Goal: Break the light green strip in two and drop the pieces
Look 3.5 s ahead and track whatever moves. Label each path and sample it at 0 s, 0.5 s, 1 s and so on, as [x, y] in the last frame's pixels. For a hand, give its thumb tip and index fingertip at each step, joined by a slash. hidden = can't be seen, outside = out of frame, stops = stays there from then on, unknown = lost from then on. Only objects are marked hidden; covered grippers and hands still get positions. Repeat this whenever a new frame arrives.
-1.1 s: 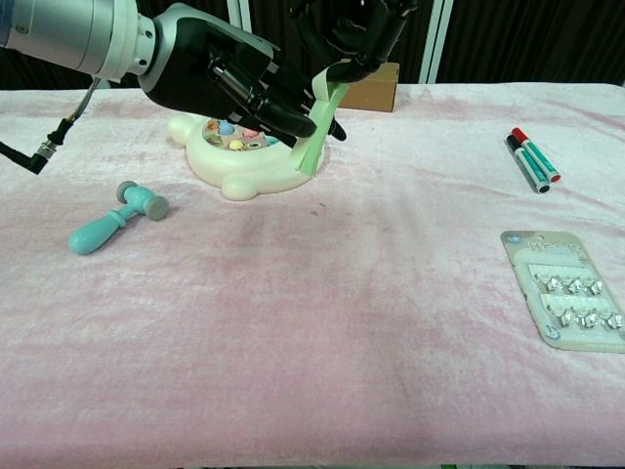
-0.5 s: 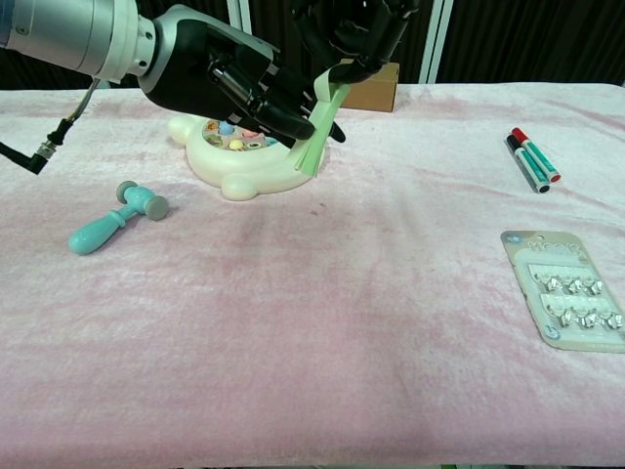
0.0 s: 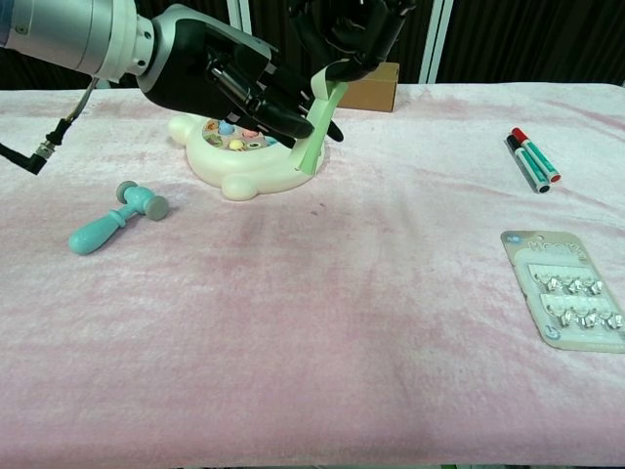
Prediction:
light green paper strip pad: [316, 128] [319, 128] [312, 134] [271, 167] [216, 201] [195, 216] [207, 228] [214, 234]
thin light green paper slip: [324, 81] [323, 79] [323, 55] [345, 12] [394, 99] hidden [396, 278] [399, 279]
left robot hand: [311, 131]/[341, 139] [313, 131]/[342, 145] [304, 139]/[333, 152] [263, 172]/[294, 178] [208, 204]/[238, 195] [187, 218]/[205, 202] [194, 238]/[221, 203] [201, 230]/[246, 170]
right robot hand: [327, 73]/[331, 63] [327, 72]/[331, 61] [327, 64]/[329, 54] outside [401, 95]/[406, 85] [400, 215]/[407, 207] [402, 262]/[387, 242] [433, 241]/[391, 191]

